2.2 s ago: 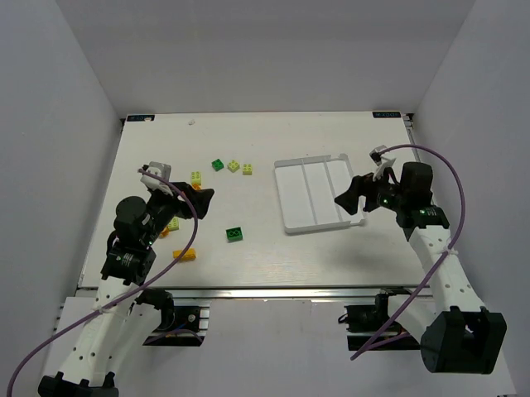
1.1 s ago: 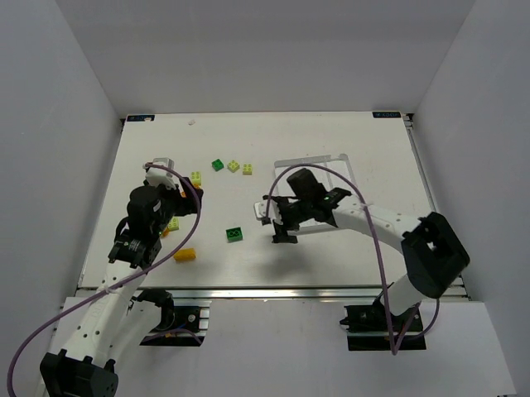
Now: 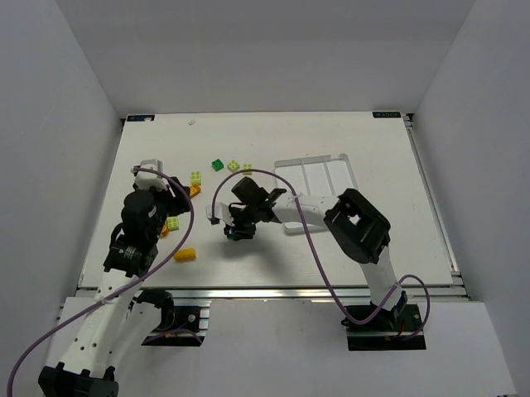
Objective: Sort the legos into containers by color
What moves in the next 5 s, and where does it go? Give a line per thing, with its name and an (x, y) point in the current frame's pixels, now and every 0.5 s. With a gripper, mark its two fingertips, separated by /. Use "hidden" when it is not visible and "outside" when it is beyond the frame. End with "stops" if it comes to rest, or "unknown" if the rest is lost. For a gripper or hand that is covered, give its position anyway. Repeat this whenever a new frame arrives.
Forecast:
dark green lego brick: (234, 235) (264, 179) (290, 190) (294, 198) stops
small dark green lego brick: hidden hidden hidden hidden (172, 207) (174, 207) (176, 207) hidden (284, 175) stops
robot's left gripper: (168, 189)/(187, 187) (182, 188)/(187, 187) (174, 193)/(195, 183) (170, 206)/(190, 196) (164, 209)/(181, 202) (164, 209)/(179, 203) (172, 200)/(181, 196) (252, 171)/(259, 170) (285, 173)/(295, 173) (279, 166)/(279, 166) (208, 157)/(226, 149)
robot's right gripper: (234, 239)/(233, 230) (257, 191)/(261, 182) (287, 192)/(294, 187) (290, 187)/(301, 180) (304, 186)/(314, 169) (309, 192)/(318, 175) (312, 191)/(320, 175) (320, 179)/(320, 179) (323, 178)/(325, 177) stops

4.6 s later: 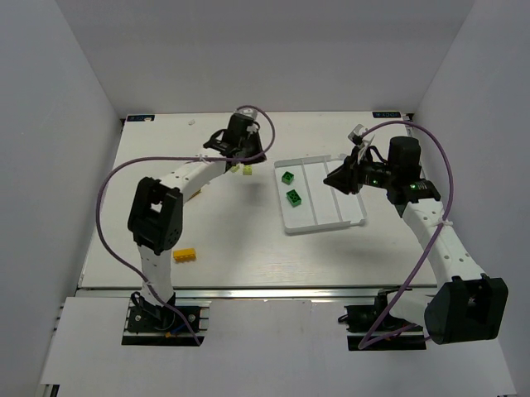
small dark green lego brick: hidden hidden (216, 165) (237, 158) (279, 161) (282, 180) (282, 190) stops
long dark green lego brick: hidden hidden (154, 185) hidden hidden hidden (154, 185) (154, 185) (154, 185) (154, 185) (193, 184)
robot's left gripper: (261, 158)/(264, 157) (206, 159)/(224, 152) (208, 166)/(221, 161) (220, 161)/(228, 158) (279, 159)/(286, 159) (287, 170)/(299, 170) (199, 162)/(210, 157) (150, 191)/(168, 178) (143, 192)/(161, 180) (150, 190)/(157, 185) (188, 165)/(194, 161)

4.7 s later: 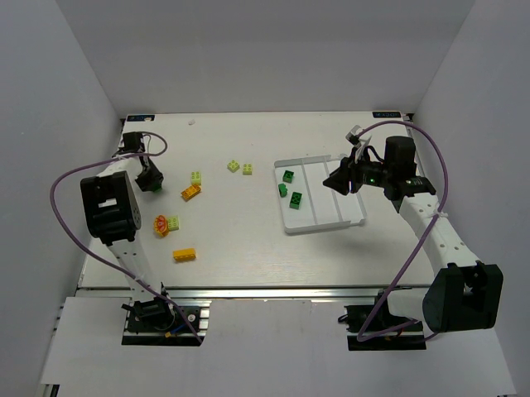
long dark green lego brick: (154, 185) (215, 183) (276, 181) (301, 189) stops
robot's left gripper: (152, 188)/(159, 184) (224, 158)/(231, 155) (282, 179)/(288, 179) (293, 190)/(306, 190) (272, 174)/(272, 174) (182, 190)/(206, 187) (164, 192)/(189, 187) (164, 193)/(189, 189) (164, 193)/(189, 189) (165, 192)/(190, 189) (173, 191)/(197, 189)
robot's right gripper: (323, 182)/(329, 175) (324, 180)/(328, 176) (327, 178)/(327, 178) (325, 180)/(329, 176) (318, 186)/(323, 179) (268, 177)/(276, 157) (251, 179)/(254, 158) (248, 179)/(250, 158) (244, 175)/(245, 163) (241, 175)/(242, 168) (279, 152)/(284, 145)

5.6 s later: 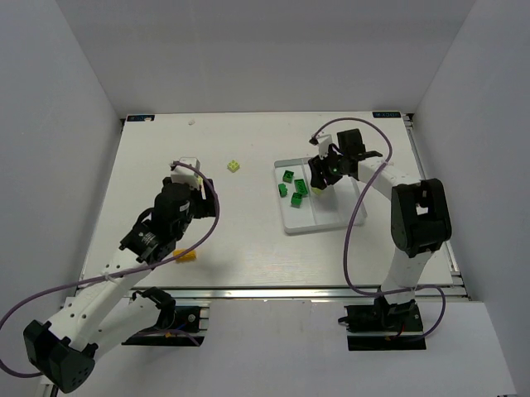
small lime green lego brick: (234, 166) (234, 166) hidden (234, 166) (237, 167) (268, 174) (300, 181) (324, 188) stops
robot's left gripper: (191, 193)/(215, 194) (227, 185)/(233, 185) (226, 168)/(246, 166) (226, 168)/(243, 163) (231, 168)/(240, 165) (256, 163)/(264, 163) (311, 182)/(318, 183) (314, 178)/(327, 178) (290, 165)/(290, 165) (184, 174)/(202, 167) (184, 181)/(200, 177)
robot's right gripper: (312, 184)/(322, 177) (325, 167)/(326, 166) (320, 198)/(334, 180) (321, 201)/(333, 182) (321, 201)/(334, 182) (324, 198)/(333, 184) (327, 195)/(336, 184) (328, 194)/(338, 182) stops

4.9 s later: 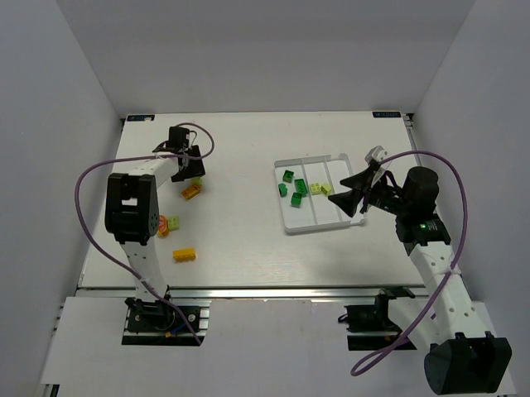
long lime green lego brick: (196, 179) (196, 179) (274, 170) (312, 174) (318, 178) stops
robot's left gripper: (183, 179)/(200, 175) (193, 179)/(201, 177) (272, 162)/(278, 162) (312, 175)/(319, 175) (315, 167)/(321, 167) (215, 162)/(234, 160) (145, 208)/(169, 198) (120, 216)/(140, 202) stops
robot's right gripper: (328, 195)/(340, 181) (328, 195)/(339, 182) (334, 188)/(334, 188) (334, 189)/(334, 189) (328, 197)/(336, 185) (301, 218)/(305, 198) (218, 220)/(218, 197) (190, 230)/(187, 208) (177, 239)/(173, 216) (172, 233)/(170, 215) (175, 227)/(174, 219)

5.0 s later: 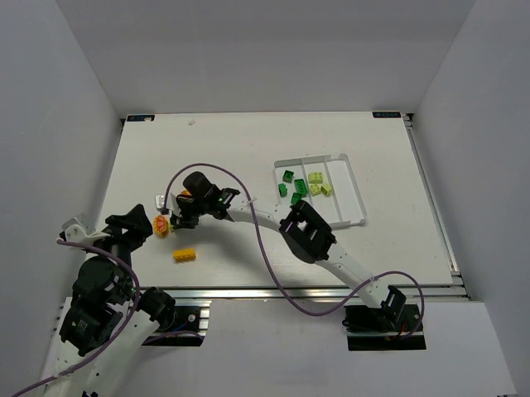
lime green lego brick: (174, 225) hidden hidden hidden (235, 231) (235, 231) hidden hidden hidden (329, 208) (327, 207)
robot's left gripper: (119, 217)/(139, 203) (120, 217)/(141, 204) (131, 212)/(154, 201) (138, 210)/(161, 200) (139, 209)/(162, 200) (140, 209)/(163, 200) (139, 208)/(162, 199) (148, 206)/(166, 200) (186, 202)/(207, 200) (188, 193)/(212, 189) (184, 181)/(204, 183)
robot's right gripper: (174, 227)/(173, 219) (205, 227)/(203, 219) (221, 233)/(218, 222) (234, 241)/(231, 225) (231, 229)/(242, 212) (230, 237)/(248, 227) (231, 232)/(242, 226) (257, 212)/(265, 206) (316, 197)/(324, 193) (317, 205)/(332, 197) (311, 200)/(324, 180)

